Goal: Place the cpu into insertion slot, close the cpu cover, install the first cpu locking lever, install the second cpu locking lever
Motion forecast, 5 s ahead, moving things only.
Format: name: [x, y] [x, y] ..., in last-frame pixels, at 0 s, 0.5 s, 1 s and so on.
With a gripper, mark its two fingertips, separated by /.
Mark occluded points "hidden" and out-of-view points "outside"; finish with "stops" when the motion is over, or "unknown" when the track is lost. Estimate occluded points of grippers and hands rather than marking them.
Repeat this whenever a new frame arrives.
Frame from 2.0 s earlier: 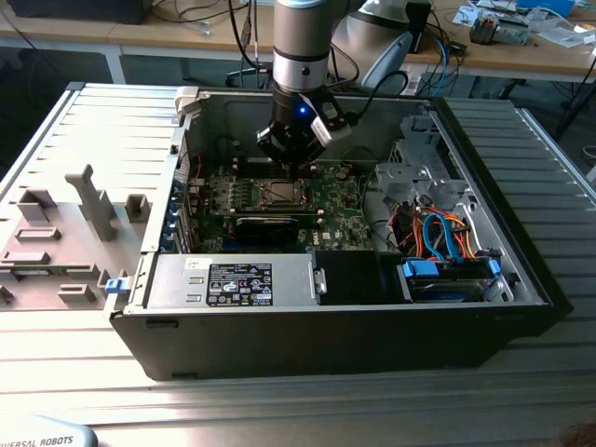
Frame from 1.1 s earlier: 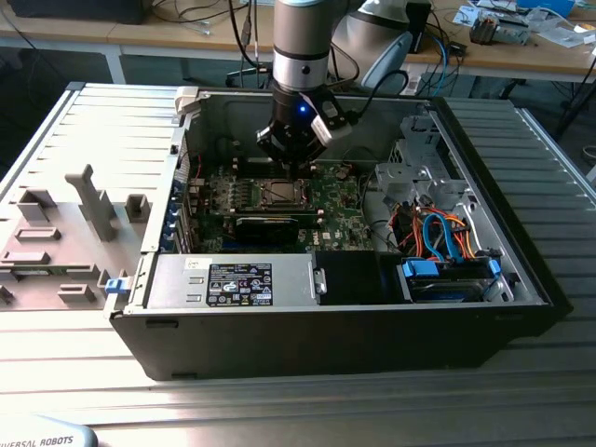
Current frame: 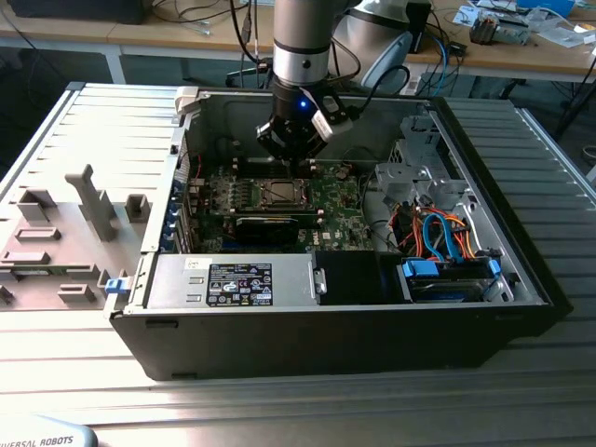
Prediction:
gripper: [293, 175]/[293, 175] [293, 174]/[293, 174] [293, 174]/[293, 174] [293, 174]/[293, 174] [293, 173]/[293, 173] [293, 166]/[292, 166] [292, 164]/[292, 164] [292, 160]/[292, 160] [292, 159]/[292, 159] stops

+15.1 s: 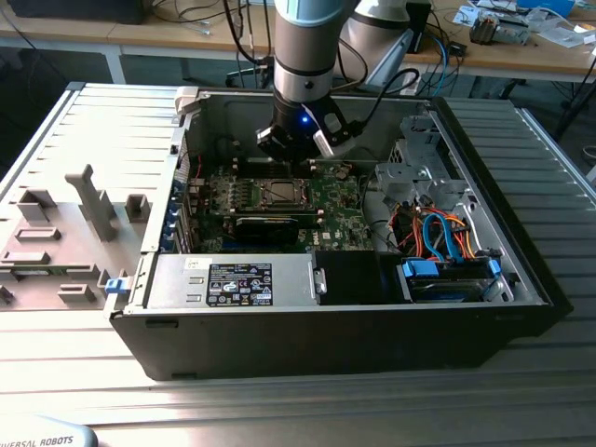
metal cpu locking lever: [292, 173] [292, 174] [292, 176] [292, 177] [292, 178] [292, 180] [292, 181] stops
gripper: [294, 172]/[293, 172] [294, 175]/[294, 175] [294, 176]/[294, 176] [294, 178]/[294, 178] [294, 181]/[294, 181] [295, 183]/[294, 183] [295, 184]/[294, 184] [295, 186]/[294, 186] stops

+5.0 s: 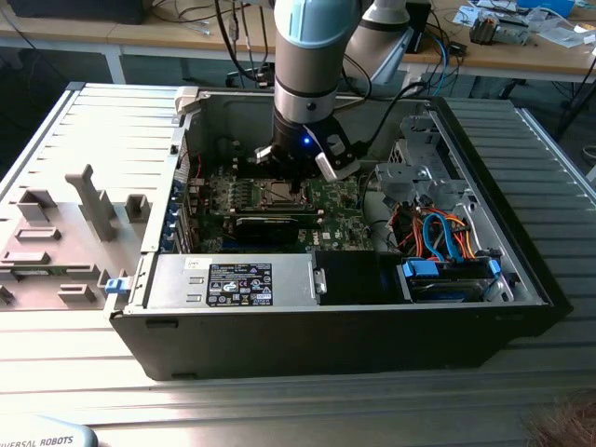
gripper: [295, 190]/[295, 190] [295, 191]/[295, 191] [295, 192]/[295, 192] [295, 193]/[295, 193] [294, 194]/[294, 194] [289, 197]/[289, 197] [283, 200]/[283, 200] [276, 202]/[276, 202] [267, 204]/[266, 204] [261, 206]/[260, 206] [260, 205]/[260, 205]

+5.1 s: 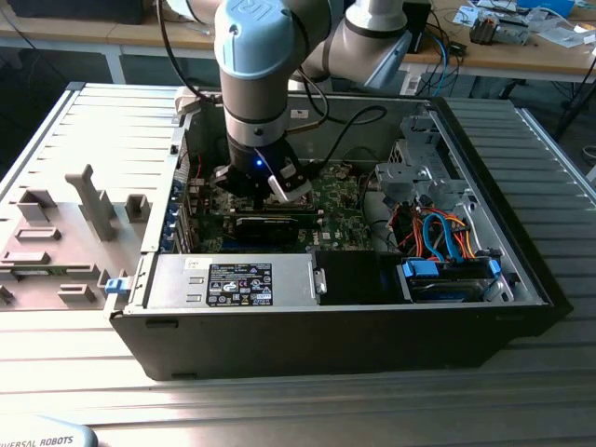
gripper: [260, 205]/[260, 205] [260, 206]/[259, 206] [259, 206]/[259, 206] [259, 207]/[259, 207] [259, 207]/[259, 207] [259, 206]/[259, 206] [263, 207]/[262, 207] [269, 208]/[269, 208] [275, 209]/[275, 209] [280, 209]/[280, 209] [282, 205]/[282, 205]

